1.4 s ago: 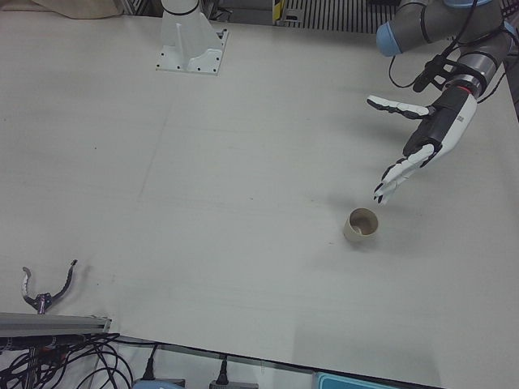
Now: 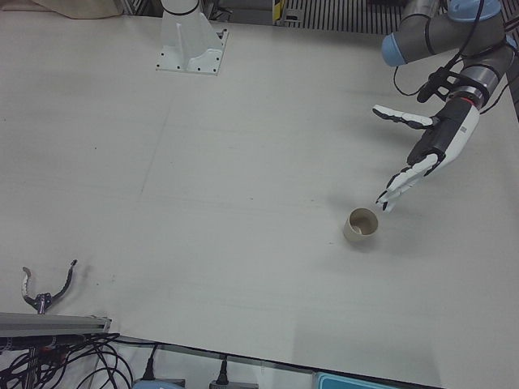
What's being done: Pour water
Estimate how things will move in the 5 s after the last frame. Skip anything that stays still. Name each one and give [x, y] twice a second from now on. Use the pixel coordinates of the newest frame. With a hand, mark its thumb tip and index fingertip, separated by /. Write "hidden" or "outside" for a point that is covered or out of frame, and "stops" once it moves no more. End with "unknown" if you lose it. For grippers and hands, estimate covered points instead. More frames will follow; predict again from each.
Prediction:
right robot hand: [373, 109]/[377, 201] [378, 119]/[385, 202] [383, 129]/[393, 202] [386, 140]/[399, 206] [379, 161]/[391, 227] [373, 180]/[383, 246] [365, 183]/[376, 247] [358, 186]/[368, 248] [353, 191]/[363, 252] [349, 197]/[359, 256] [348, 199]/[356, 258]

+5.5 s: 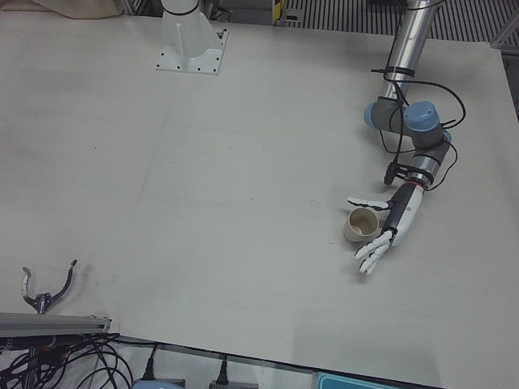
beige cup: [361, 224] [360, 223] [359, 221] [358, 220] [358, 220] [356, 220] [355, 219] [351, 208] [347, 202] stops
right robot hand: [348, 199]/[355, 257] [344, 200]/[350, 245] [340, 201]/[345, 234] [339, 203]/[344, 229] [338, 206]/[344, 229] [337, 210]/[343, 229] [336, 213]/[341, 228] [331, 202]/[336, 219] [328, 195]/[333, 212] stops

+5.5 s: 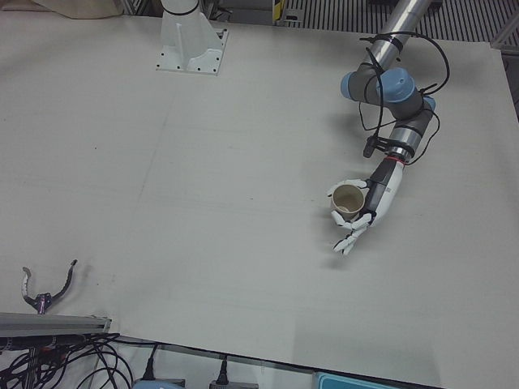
beige cup: [347, 201] [344, 200] [340, 198] [339, 198] [338, 197] [337, 197] [338, 197] [339, 197] stops
right robot hand: [328, 194]/[332, 211] [324, 193]/[329, 210] [321, 192]/[326, 209] [320, 191]/[325, 208] [319, 191]/[323, 208] [318, 190]/[322, 207] [319, 191]/[323, 207] [320, 191]/[324, 207] stops

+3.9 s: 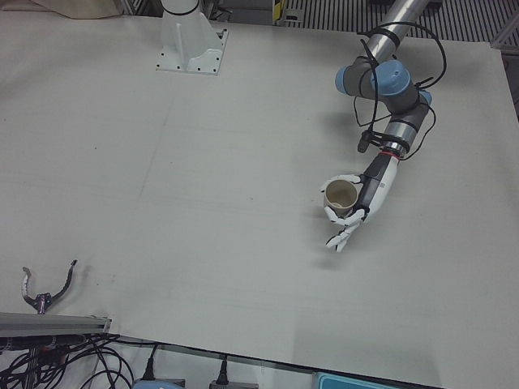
beige cup: [340, 198] [341, 198] [342, 199] [343, 199] [330, 200] [317, 200] [304, 200] [270, 194] [233, 187] [207, 181] [190, 176]
right robot hand: [321, 191]/[325, 207] [322, 192]/[326, 208] [323, 192]/[327, 209] [323, 193]/[328, 210] [312, 193]/[316, 210] [300, 192]/[302, 210] [287, 192]/[288, 210] [256, 185]/[254, 203] [221, 176]/[216, 195] [197, 169]/[189, 188] [181, 164]/[173, 182]

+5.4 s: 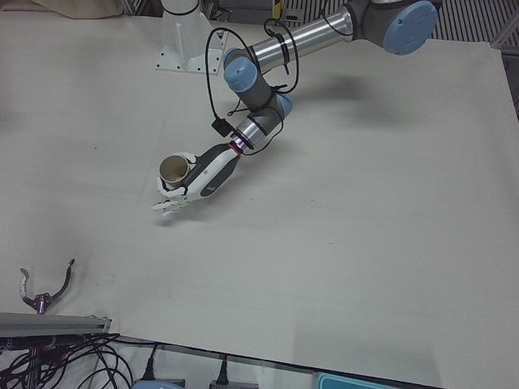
beige cup: [176, 173] [152, 168] [128, 164] [104, 160] [96, 159] [90, 158] [82, 156] [71, 151] [66, 148] [63, 147] [59, 140]
cream paper cup: hidden hidden hidden hidden hidden hidden [7, 109] [15, 114] [18, 117] [18, 117] hidden
right robot hand: [168, 160]/[158, 177] [145, 155]/[135, 174] [122, 151]/[111, 171] [99, 147]/[88, 167] [92, 145]/[78, 165] [86, 143]/[70, 163] [80, 141]/[62, 161] [70, 136]/[49, 156] [64, 133]/[43, 154] [62, 132]/[40, 152] [56, 124]/[34, 144]
left robot hand: outside outside outside outside outside outside [5, 99]/[21, 127] [12, 102]/[29, 132] [16, 104]/[34, 135] [16, 104]/[34, 137] outside

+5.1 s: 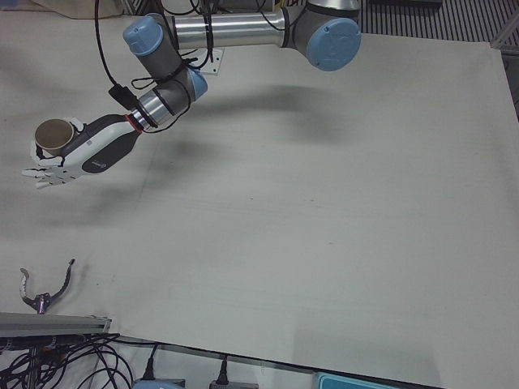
beige cup: [58, 139] [77, 140] [95, 142] [117, 147] [157, 172] [187, 186] [210, 198] [235, 213] [265, 222] [298, 228] [311, 231]
right robot hand: [55, 122]/[33, 143] [73, 124]/[52, 144] [91, 126]/[71, 146] [112, 131]/[93, 152] [151, 154]/[132, 178] [180, 167]/[161, 193] [204, 179]/[186, 204] [229, 196]/[213, 220] [258, 206]/[246, 229] [289, 213]/[280, 235] [302, 216]/[295, 237]

